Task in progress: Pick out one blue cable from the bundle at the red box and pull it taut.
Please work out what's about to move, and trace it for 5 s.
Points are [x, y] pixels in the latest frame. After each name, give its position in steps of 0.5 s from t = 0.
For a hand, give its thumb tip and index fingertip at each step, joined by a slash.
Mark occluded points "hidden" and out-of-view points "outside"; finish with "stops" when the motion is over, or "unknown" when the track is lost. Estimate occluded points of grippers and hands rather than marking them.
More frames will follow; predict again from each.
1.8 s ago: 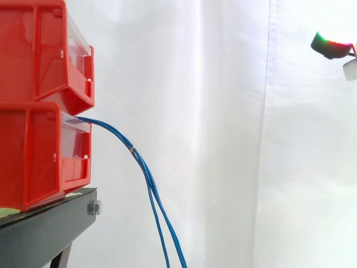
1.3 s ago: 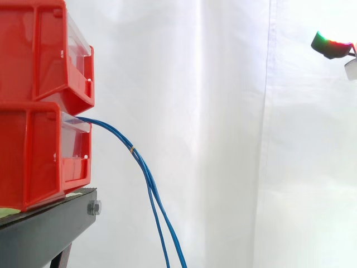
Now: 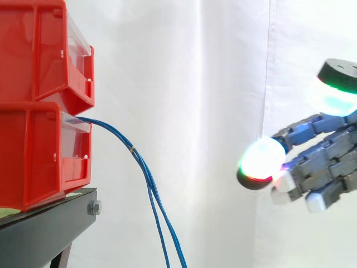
blue cable with yellow marker: [147, 169] [147, 169] [147, 169] [147, 169] [147, 169] [150, 169] [155, 169] [160, 169] [171, 162] [177, 154] [180, 151]
plain blue cable: [145, 173] [145, 173] [145, 173] [145, 173] [145, 173] [147, 172] [151, 170] [154, 168] [167, 159] [173, 156] [177, 154]
plain blue cable: [147, 172] [147, 172] [147, 172] [147, 172] [147, 172] [150, 172] [154, 171] [158, 170] [170, 162] [176, 156] [179, 154]
robot hand with glowing fingertips: [335, 98]/[261, 161] [284, 109]/[220, 156] [237, 141]/[171, 184] [224, 175]/[153, 220] [208, 169]/[136, 210] [200, 160]/[130, 198] [198, 156]/[130, 192] [196, 152]/[131, 185] [192, 140]/[137, 166] [194, 135]/[142, 159] [193, 133]/[148, 157]

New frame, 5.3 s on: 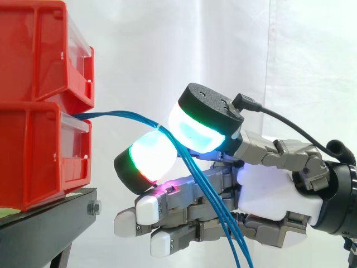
blue cable with yellow marker: [182, 150] [179, 150] [180, 150] [176, 151] [175, 149] [177, 147] [183, 143] [189, 143] stops
plain blue cable: [179, 152] [176, 152] [177, 151] [174, 153] [173, 151] [175, 149] [175, 146] [177, 145] [156, 155] [126, 166] [127, 166]
plain blue cable: [181, 153] [178, 152] [180, 152] [176, 153] [175, 151] [177, 149] [178, 146] [180, 146] [169, 147] [149, 149] [139, 152]
robot hand with glowing fingertips: [192, 131]/[152, 156] [196, 138]/[151, 157] [195, 129]/[152, 158] [193, 138]/[151, 160] [196, 141]/[152, 160] [200, 143]/[157, 157] [205, 152]/[161, 155] [210, 151]/[163, 154] [207, 142]/[162, 153] [200, 137]/[160, 152] [201, 135]/[160, 152]

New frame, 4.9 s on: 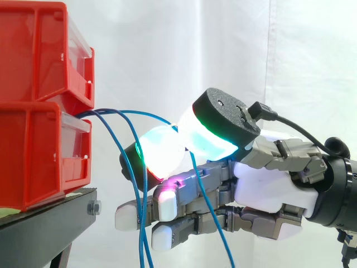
blue cable with yellow marker: [186, 143] [191, 144] [189, 146] [187, 148] [184, 150] [180, 156] [176, 161] [178, 168] [189, 170] [205, 166] [207, 166]
plain blue cable: [127, 166] [127, 167] [125, 168] [124, 169] [124, 170] [126, 172] [128, 174] [126, 175] stops
plain blue cable: [140, 152] [137, 154] [137, 155] [136, 156] [135, 157] [134, 160] [133, 163] stops
robot hand with glowing fingertips: [202, 137]/[160, 152] [199, 124]/[159, 151] [196, 126]/[159, 155] [194, 128]/[159, 158] [192, 132]/[160, 163] [194, 144]/[163, 175] [196, 155]/[166, 187] [202, 165]/[171, 198] [215, 166]/[187, 200] [233, 162]/[210, 195] [232, 160]/[210, 191]

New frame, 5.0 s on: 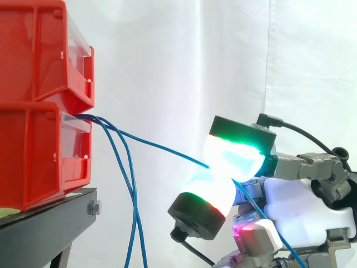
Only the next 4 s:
blue cable with yellow marker: [207, 166] [210, 166] [220, 151] [228, 140] [229, 137] stops
plain blue cable: [125, 175] [127, 174] [146, 168] [157, 165] stops
plain blue cable: [131, 163] [133, 165] [154, 161] [166, 158] stops
robot hand with glowing fingertips: [232, 160]/[210, 191] [237, 161]/[217, 192] [281, 152]/[264, 181] [303, 145]/[287, 172] [298, 142]/[281, 169] stops

